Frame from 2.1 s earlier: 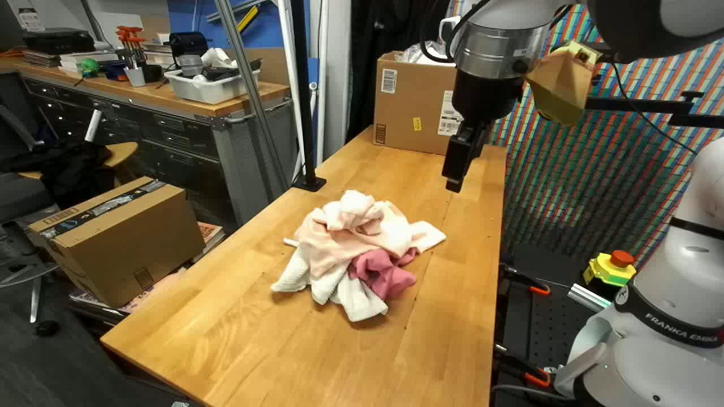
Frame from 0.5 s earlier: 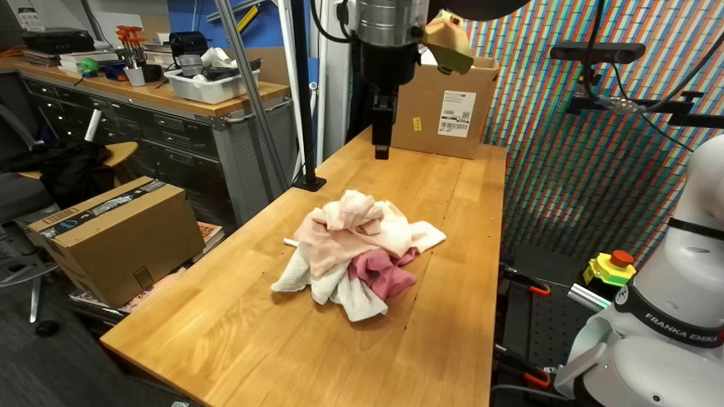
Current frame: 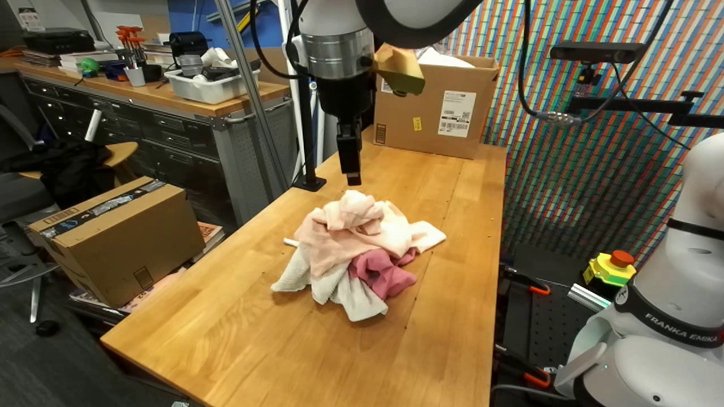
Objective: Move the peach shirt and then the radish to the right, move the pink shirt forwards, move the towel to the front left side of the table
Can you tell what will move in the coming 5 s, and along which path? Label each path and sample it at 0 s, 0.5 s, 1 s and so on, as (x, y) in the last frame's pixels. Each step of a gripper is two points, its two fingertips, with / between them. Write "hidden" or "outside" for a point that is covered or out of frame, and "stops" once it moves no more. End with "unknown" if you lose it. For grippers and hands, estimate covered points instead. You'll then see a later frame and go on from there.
peach shirt: (359, 231) (359, 231) (359, 231) (359, 231) (359, 233) (360, 233) (359, 225) (359, 201) (370, 141) (387, 91) (428, 81)
gripper: (355, 150)/(355, 182) (349, 174)/(353, 204) (339, 189)/(343, 217) (342, 198)/(345, 226) (350, 208)/(355, 233) (352, 215)/(354, 224) (356, 199)/(357, 203) (365, 143)/(365, 146) (374, 58)/(373, 62) (397, 27)/(395, 30) (451, 16)/(448, 19)

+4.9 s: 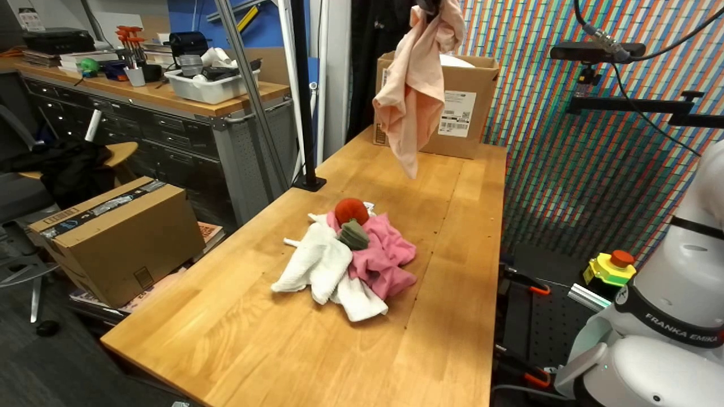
peach shirt: (415, 79) (462, 85) (468, 94) (470, 109) (467, 140) (465, 170) (464, 180) stops
gripper: (435, 16)/(433, 19) (485, 25)/(481, 27) (497, 35)/(493, 37) (503, 38)/(486, 45) (492, 45)/(457, 63) (435, 88)/(404, 112) (376, 148)/(349, 172) (356, 189)/(328, 209) (362, 205)/(334, 224) (371, 204)/(342, 221) (373, 209)/(344, 226)

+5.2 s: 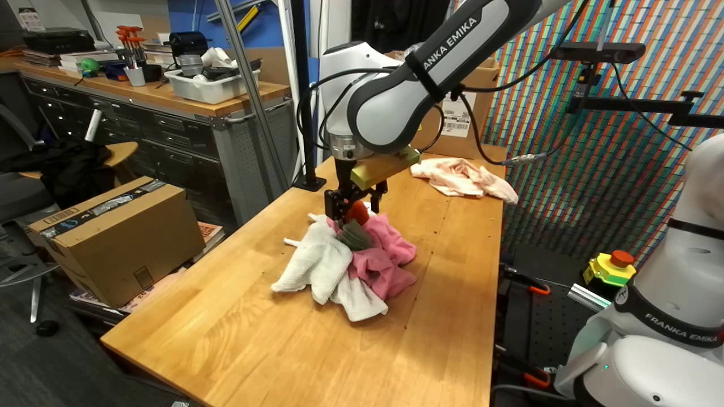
red plush radish with green leaves: (354, 224) (355, 225) (358, 227) (358, 219) (368, 189) (374, 162) (370, 143) (371, 144) (371, 170) (371, 177) (371, 177)
gripper: (374, 211)/(346, 228) (371, 217)/(354, 227) (364, 222)/(362, 223) (368, 211)/(367, 212) (374, 158)/(372, 159) (381, 133)/(380, 134) (373, 114)/(372, 115) (372, 112)/(371, 113) (378, 117)/(362, 126) (380, 133)/(355, 154) (391, 173)/(371, 199)

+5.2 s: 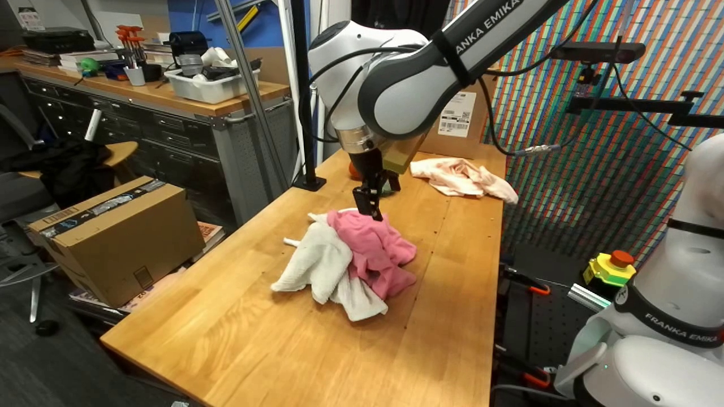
pink shirt: (376, 253) (376, 253) (376, 253) (376, 253) (376, 253) (376, 253) (375, 247) (373, 239) (380, 227) (395, 215) (423, 207)
gripper: (395, 189)/(379, 218) (393, 217)/(388, 247) (387, 233)/(388, 260) (386, 246)/(389, 273) (385, 255)/(390, 283) (385, 257)/(389, 284) (389, 262)/(390, 272) (393, 242)/(392, 244) (406, 212)/(406, 214) (428, 189)/(428, 191) (456, 170)/(455, 172)

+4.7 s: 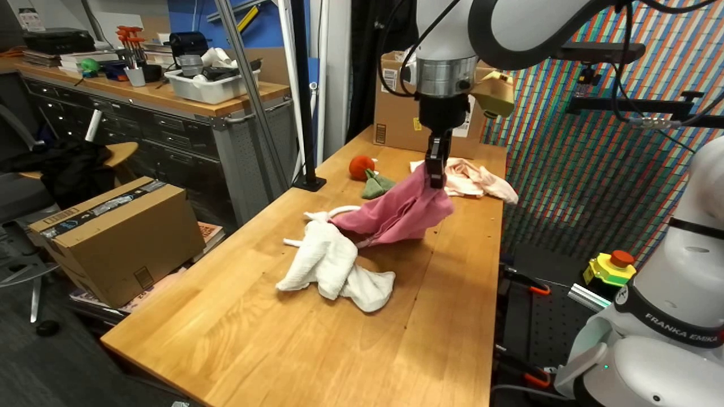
pink shirt: (402, 211) (433, 205) (461, 203) (461, 210) (441, 221) (435, 228) (433, 232) (432, 241) (436, 256) stops
gripper: (437, 183)/(437, 185) (466, 164)/(465, 166) (496, 158)/(494, 160) (495, 167)/(494, 170) (463, 187)/(462, 189) (455, 194)/(453, 197) (450, 177)/(440, 194) (443, 139)/(428, 164) (418, 132)/(406, 160) (381, 165)/(373, 194) (349, 193)/(343, 225)

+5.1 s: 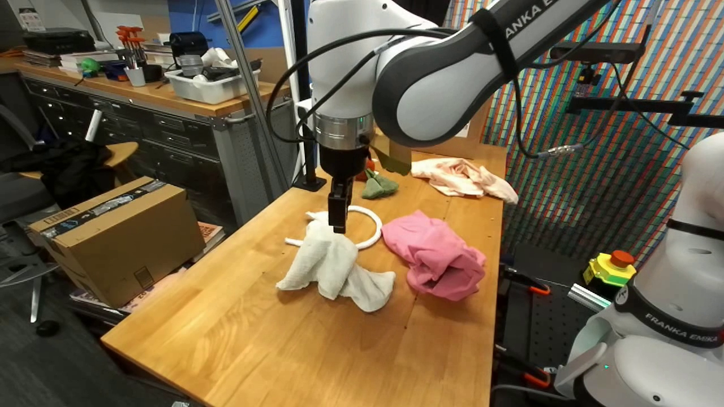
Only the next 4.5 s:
white towel: (334, 268) (334, 268) (334, 268) (334, 270) (335, 272) (332, 271) (327, 265) (304, 264) (285, 245) (291, 266)
white rope: (339, 228) (339, 228) (339, 228) (339, 229) (338, 230) (337, 230) (330, 236) (311, 258) stops
gripper: (346, 197)/(341, 229) (336, 217)/(330, 249) (335, 233)/(326, 263) (334, 238)/(324, 266) (330, 248)/(325, 260) (323, 249)/(322, 252) (311, 230)/(310, 234) (295, 224)/(294, 228) (284, 201)/(284, 205) (287, 216)/(288, 220)

